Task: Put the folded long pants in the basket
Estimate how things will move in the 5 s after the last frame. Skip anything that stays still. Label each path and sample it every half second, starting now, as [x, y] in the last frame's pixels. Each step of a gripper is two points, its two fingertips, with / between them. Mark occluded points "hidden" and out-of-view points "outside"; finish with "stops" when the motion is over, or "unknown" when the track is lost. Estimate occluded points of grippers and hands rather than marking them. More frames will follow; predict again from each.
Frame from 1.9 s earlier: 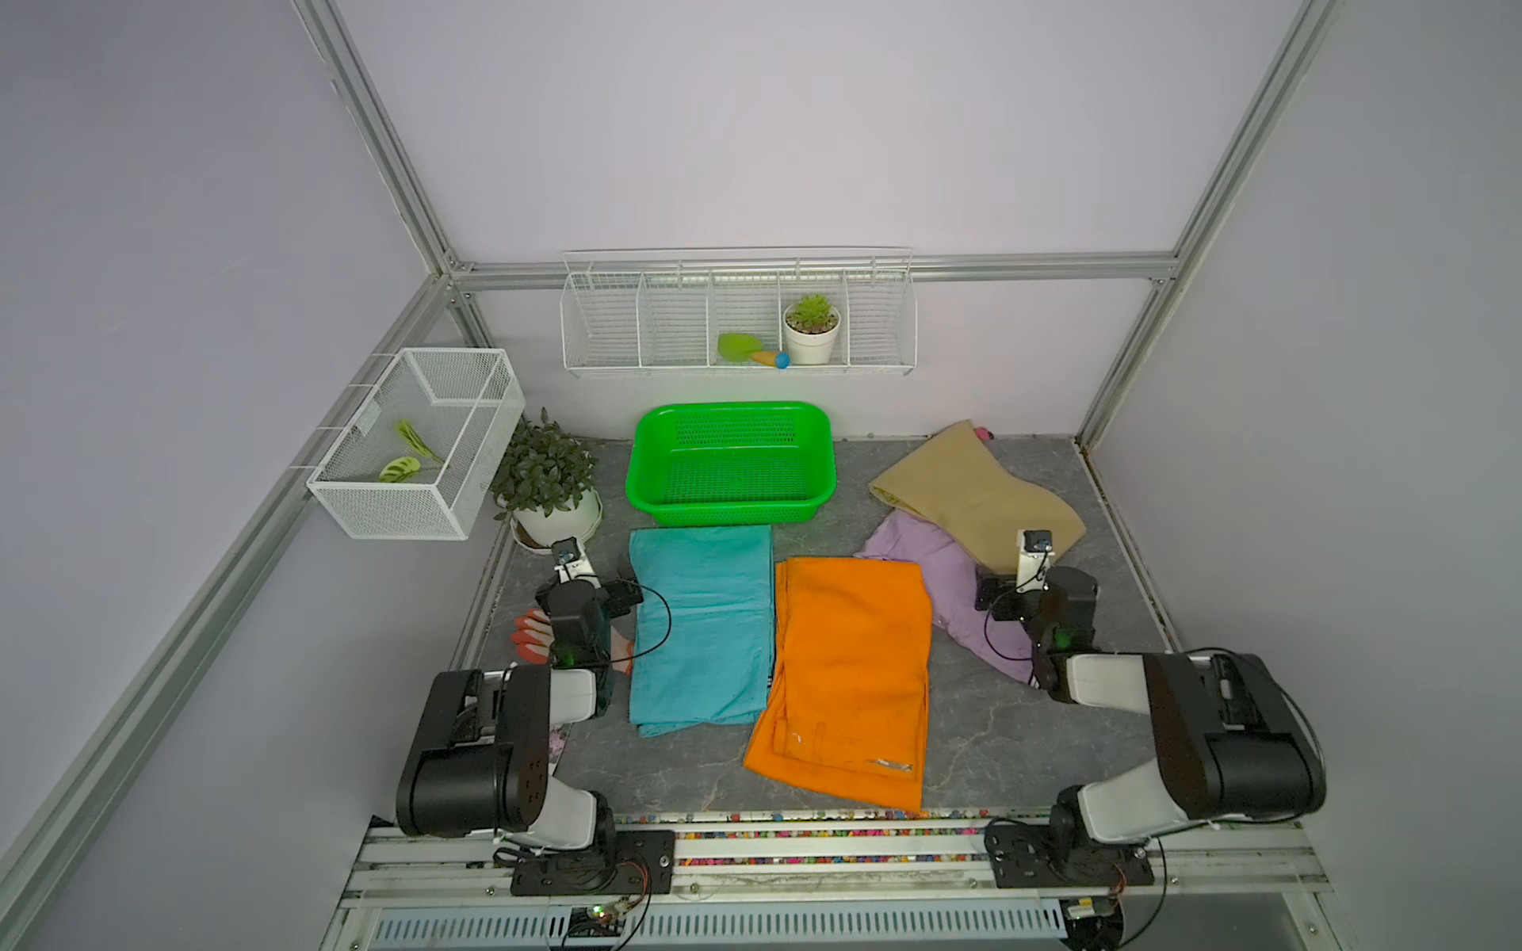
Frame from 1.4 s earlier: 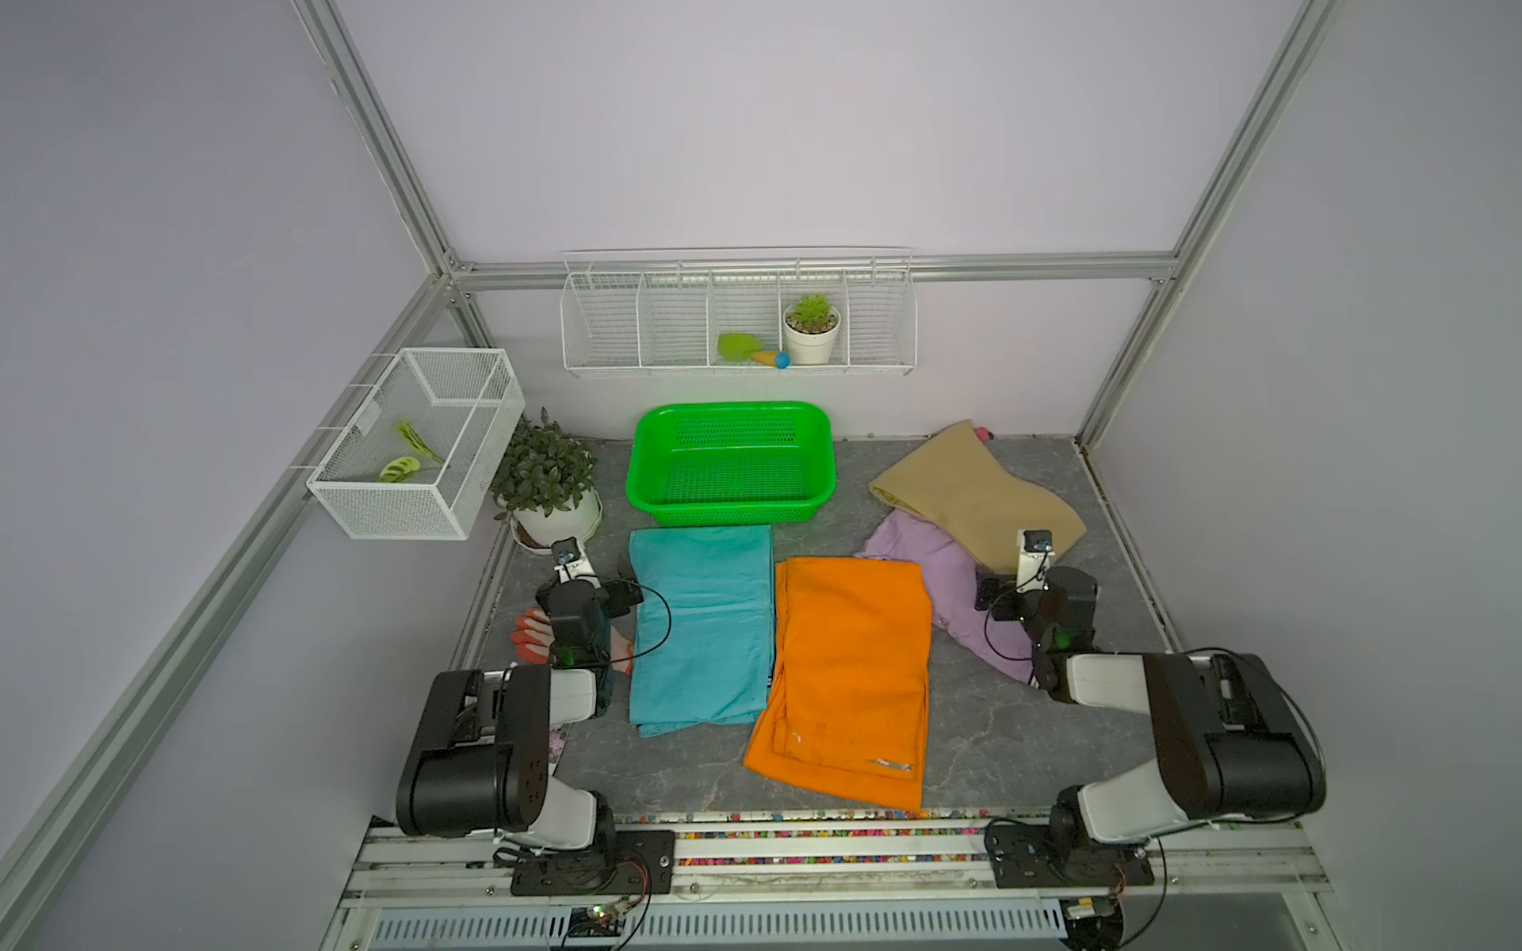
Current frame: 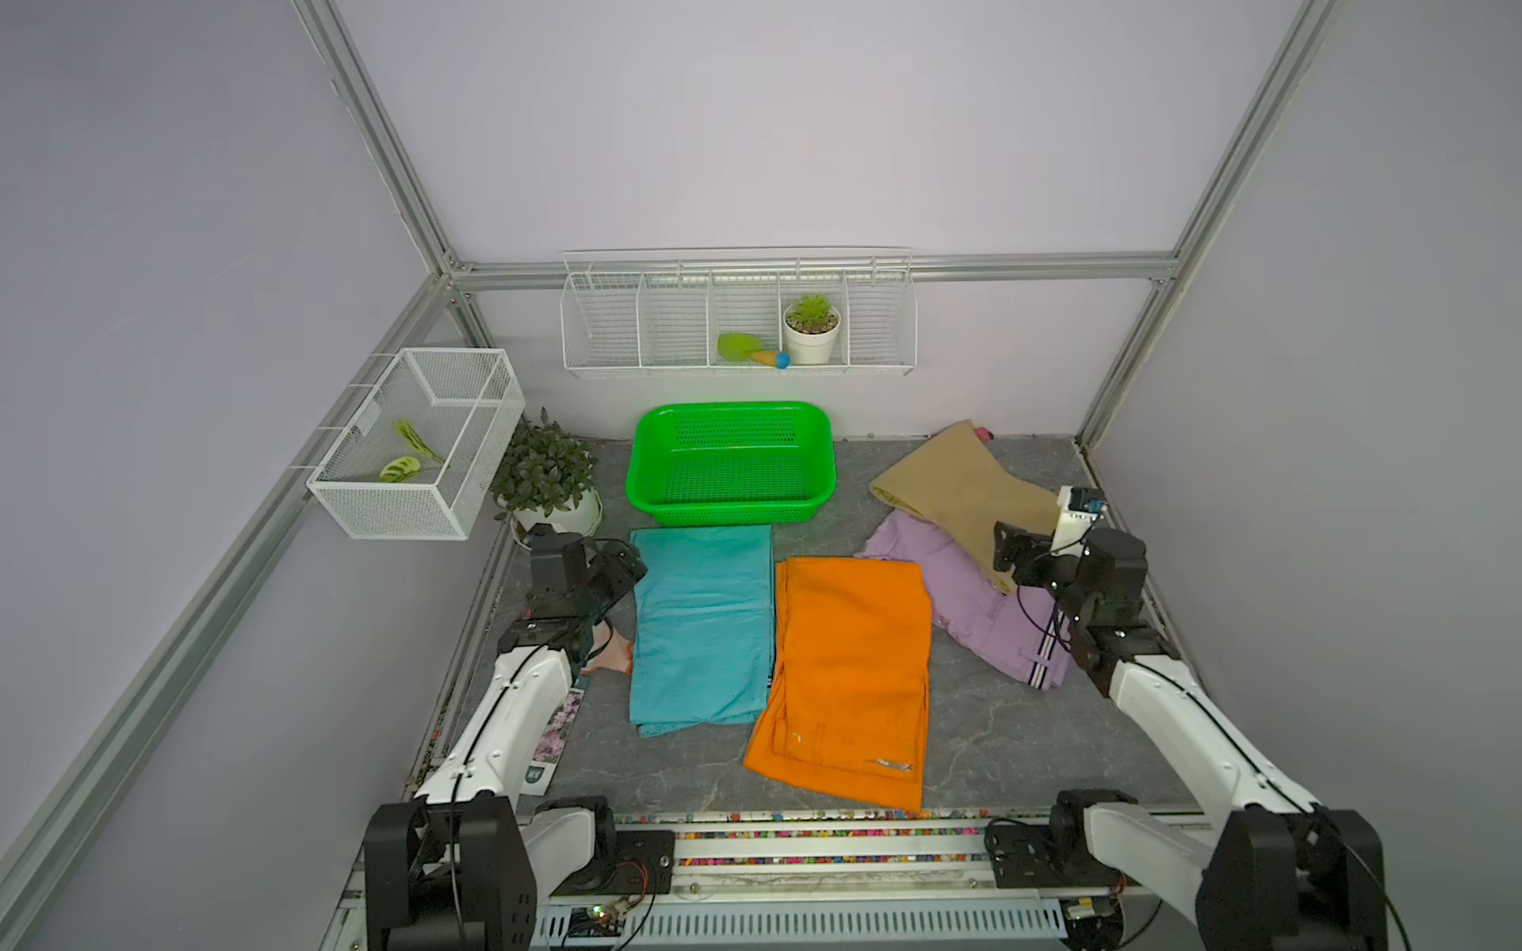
orange folded pants: [847, 680] [847, 680] [847, 680] [847, 680] [849, 680] [867, 664] [890, 644] [909, 627] [911, 626] [913, 625] [872, 624]
purple folded garment: [970, 597] [974, 597] [977, 597] [981, 595] [990, 596] [1006, 596] [1025, 595] [1040, 594] stops
robot's left gripper: [601, 584]/[636, 550] [687, 645]/[720, 617] [695, 675]/[730, 646] [696, 676]/[731, 648] [697, 679]/[732, 650] [701, 683]/[734, 653] [758, 700]/[794, 674] [812, 693]/[846, 673] [822, 688]/[841, 678] [823, 673]/[828, 671] [777, 646]/[783, 645]
robot's right gripper: [996, 525]/[1050, 533] [871, 527]/[909, 512] [836, 554]/[866, 536] [833, 568]/[854, 556] [846, 564]/[849, 563] [906, 536]/[910, 536] [965, 547]/[969, 548] [968, 547]/[971, 549] [967, 545]/[980, 550] [964, 546]/[985, 554] [961, 552]/[987, 562]

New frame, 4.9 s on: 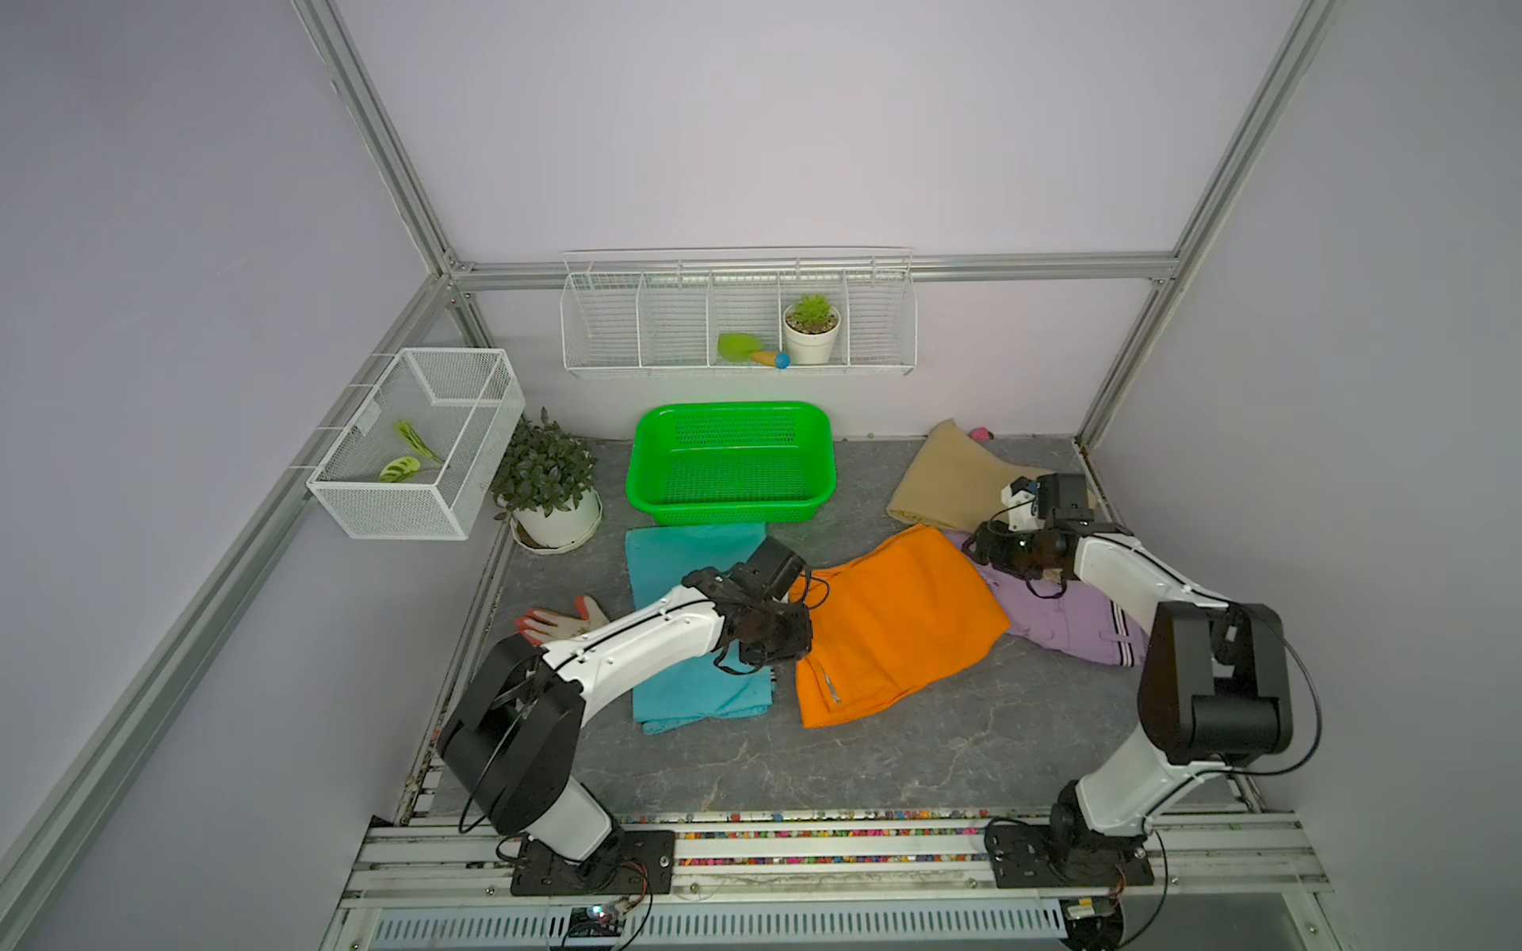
orange folded pants: [892, 623] [827, 627] [806, 628] [799, 624] [794, 613] [752, 515] [727, 475] [743, 480] [776, 504] [841, 532] [850, 519]
green plastic basket: [733, 461] [733, 461] [733, 461] [733, 461] [733, 461] [733, 461] [731, 458] [755, 458] [796, 461] [848, 475] [855, 480]
tan folded garment: [987, 487] [988, 489] [989, 490] [990, 490] [992, 490] [992, 490] [992, 490] [993, 492] [996, 496] [1012, 501] [1017, 502]
robot's left gripper: [799, 651]/[804, 650] [730, 647]/[735, 645] [709, 644]/[715, 643] [705, 645]/[710, 643] [701, 626]/[706, 624] [654, 506]/[659, 503] [637, 464]/[642, 462] [646, 460]/[650, 458] [682, 484]/[685, 481] [759, 506]/[762, 504] [767, 477]/[771, 475]
robot's right gripper: [963, 548]/[988, 558] [945, 565]/[972, 575] [879, 564]/[904, 569] [864, 584]/[881, 589] [869, 568]/[871, 568] [847, 492]/[850, 493] [811, 456]/[813, 458] [812, 470]/[814, 472] [863, 509]/[867, 511] [948, 539]/[952, 541] [955, 506]/[958, 508]

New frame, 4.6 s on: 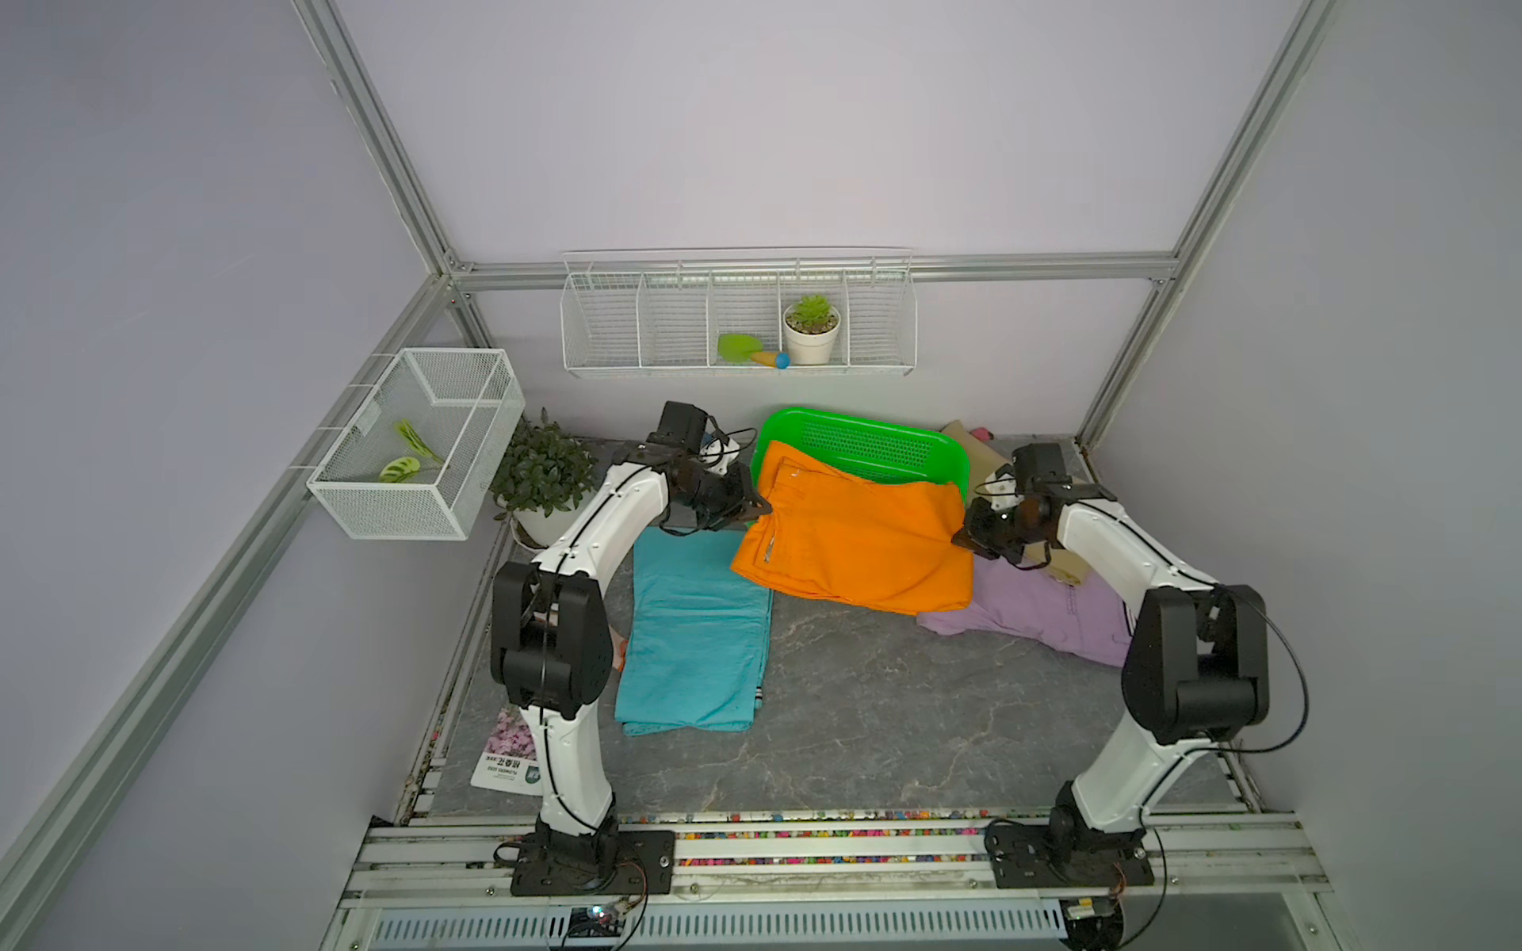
orange folded pants: [856, 537] [848, 515] [840, 492] [850, 491] [872, 504] [894, 518] [894, 534] stops
green plastic basket: [859, 478] [854, 481] [849, 484] [858, 492] [877, 504] [895, 516] [899, 531] stops
purple folded garment: [1037, 597] [1039, 597] [1041, 597] [1051, 599] [1067, 604] [1084, 608] stops
tan folded garment: [1015, 502] [1017, 503] [1019, 504] [1027, 506] [1038, 508] [1049, 511] stops
robot's left gripper: [767, 511]/[770, 509] [767, 453]/[770, 451] [756, 464]/[759, 462] [767, 459]/[770, 458] [780, 465]/[784, 463] [808, 498]/[811, 497] [808, 538]/[812, 537] [799, 533]/[802, 532] [788, 528]/[805, 523] [765, 519]/[784, 514] [701, 638]/[722, 629]
robot's right gripper: [956, 541]/[960, 543] [954, 484]/[957, 486] [931, 480]/[933, 482] [933, 502]/[936, 504] [941, 507]/[944, 509] [982, 522]/[986, 524] [986, 542]/[990, 543] [973, 545]/[978, 545] [971, 537]/[984, 539] [983, 508]/[1001, 511] [876, 608]/[897, 606]

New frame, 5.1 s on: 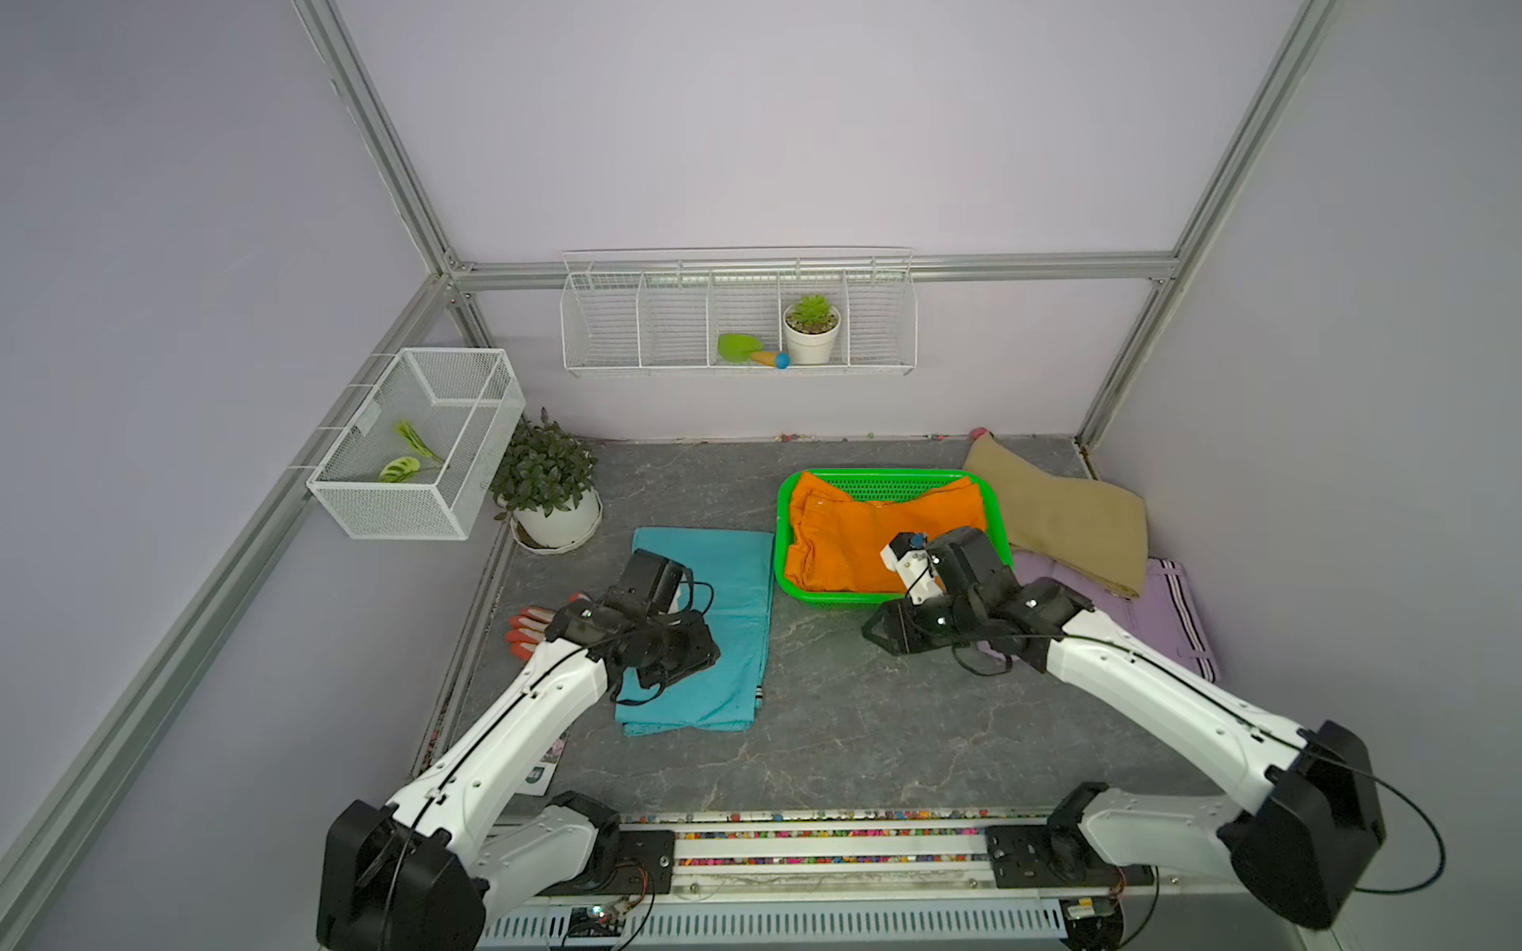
teal folded pants: [697, 628] [697, 628] [697, 628] [697, 624] [697, 621] [699, 628] [700, 642] [693, 674] stops
robot's left gripper: [698, 663]/[718, 653] [688, 728]/[715, 698] [697, 737]/[717, 704] [690, 744]/[710, 709] [683, 725]/[695, 708] [683, 709]/[685, 707] [666, 715]/[668, 714] [631, 752]/[633, 751] stops
robot's right gripper: [864, 632]/[885, 629] [872, 629]/[898, 625] [868, 629]/[893, 625] [863, 632]/[888, 628] [863, 633]/[888, 630] [862, 637]/[885, 633] [839, 668]/[860, 659] [774, 678]/[795, 660] [694, 634]/[721, 613] [700, 611]/[724, 590] [703, 615]/[720, 600]

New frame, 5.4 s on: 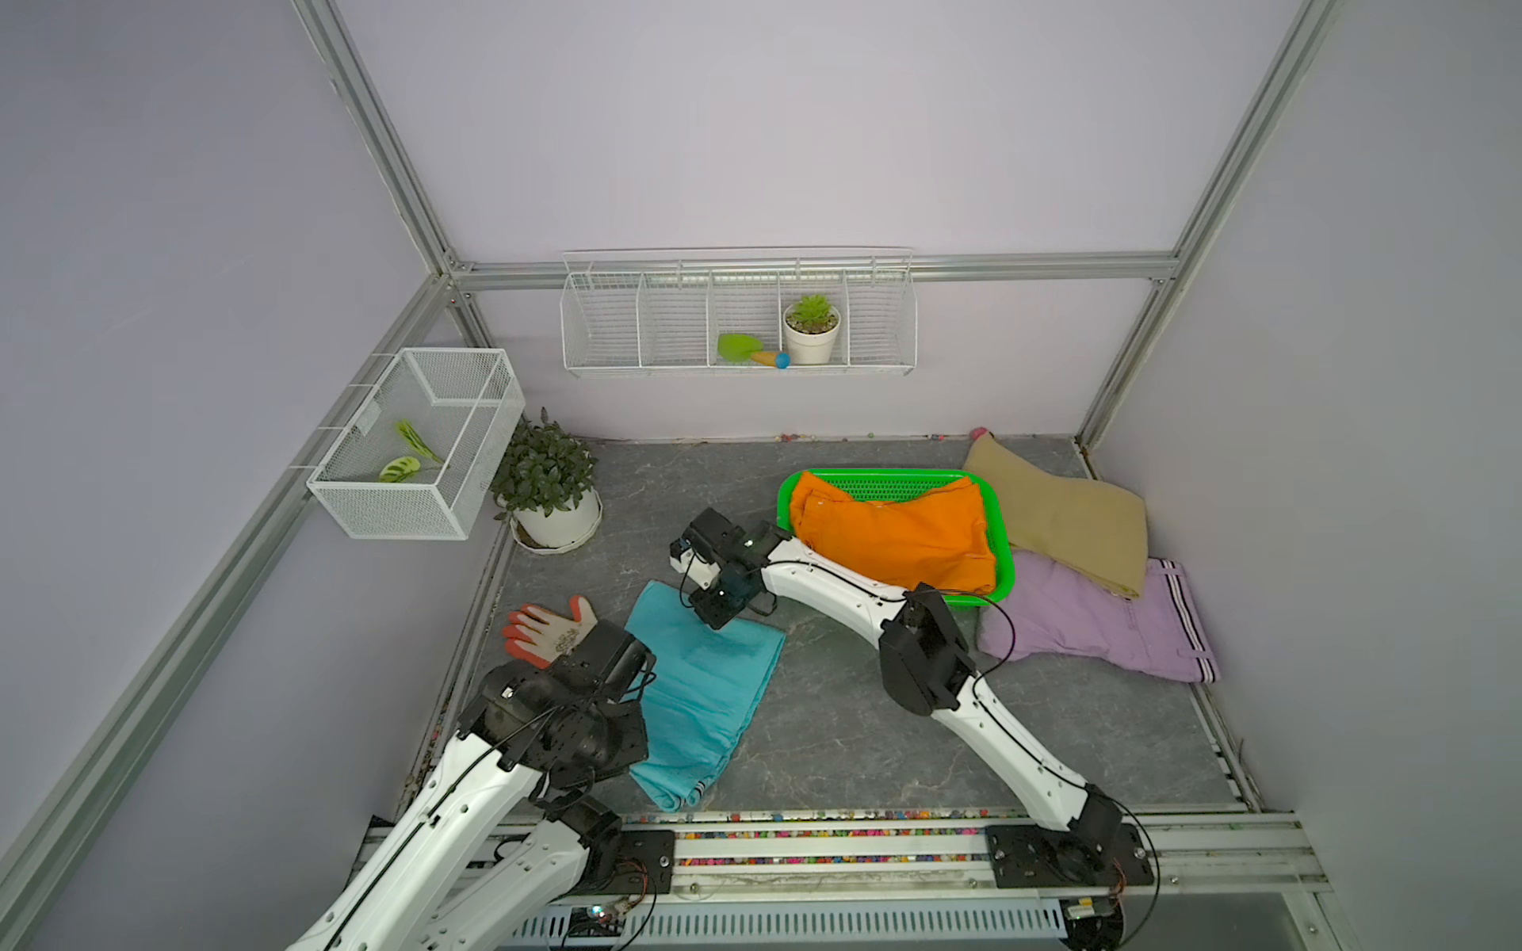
teal folded pants: [697, 685] [699, 677] [753, 626] [819, 565] [876, 518] [890, 526] stops
robot's left gripper: [622, 758]/[625, 757] [624, 754]/[626, 754] [643, 673]/[645, 672] [725, 547]/[727, 546] [778, 493]/[779, 493] [798, 508]/[800, 507] [800, 520]/[802, 519] [806, 513]/[807, 513] [808, 516]/[810, 515] [800, 528]/[803, 526] [778, 499]/[802, 486]
robot's right gripper: [705, 620]/[712, 614] [708, 612]/[710, 610] [782, 542]/[785, 540] [927, 511]/[930, 511] [978, 503]/[981, 504] [988, 515]/[991, 516] [992, 528]/[995, 529] [992, 522]/[995, 523] [993, 514]/[997, 515] [989, 524]/[1000, 527] [984, 520]/[1020, 531]

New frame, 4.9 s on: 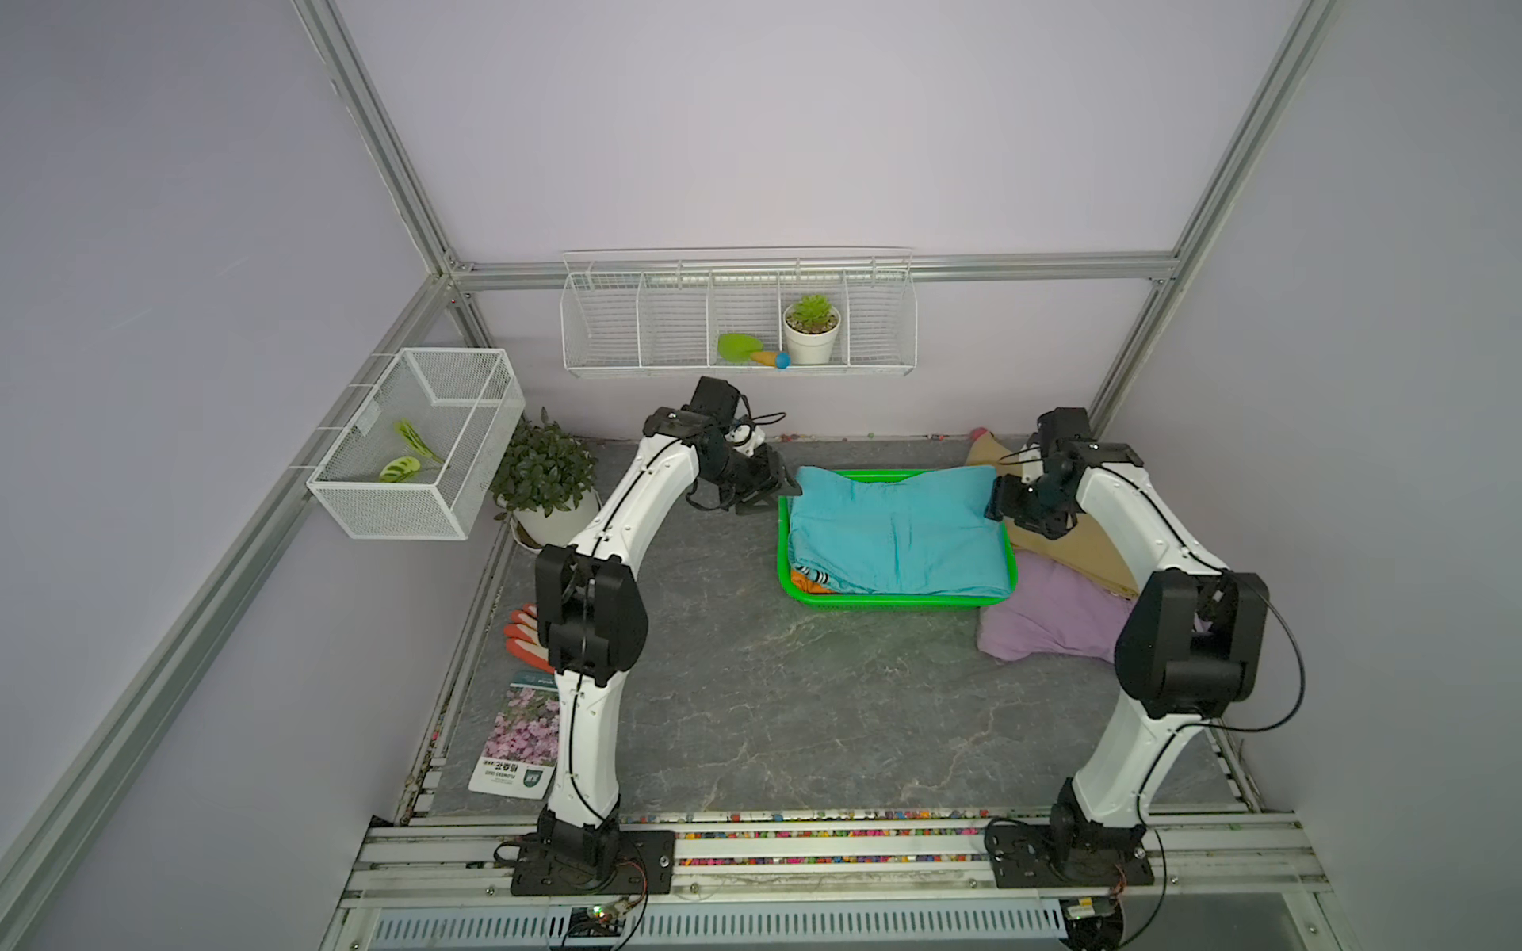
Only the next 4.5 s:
orange folded pants: [892, 540] [878, 537] [725, 530] [721, 530] hidden hidden hidden hidden hidden hidden
teal folded pants: [899, 530] [885, 528] [742, 521] stops
green plastic basket: [897, 537] [882, 535] [733, 528] stops
purple folded garment: [1094, 613] [1094, 613] [1094, 613] [1094, 613] [1080, 616] [1034, 624] [1002, 631] [1011, 632] [1037, 632] [951, 627]
tan folded garment: [1056, 511] [1056, 511] [1046, 511] [1046, 511] [1041, 512] [1019, 519] [1001, 529] [1008, 525] [1024, 523] [984, 545]
robot's left gripper: [781, 507]/[804, 493] [766, 534]/[790, 521] [755, 550]/[780, 538] [750, 558]/[775, 547] [746, 593]/[771, 581] [746, 595]/[771, 583] [744, 596]/[769, 584] stops
robot's right gripper: [987, 514]/[1024, 525] [975, 528]/[991, 533] [824, 525]/[848, 528] [970, 524]/[1003, 537] [984, 602]/[1017, 615] [867, 589]/[895, 596] [954, 596]/[985, 606] [1003, 581]/[1031, 597] [985, 623]/[1015, 636] [855, 582]/[880, 589]

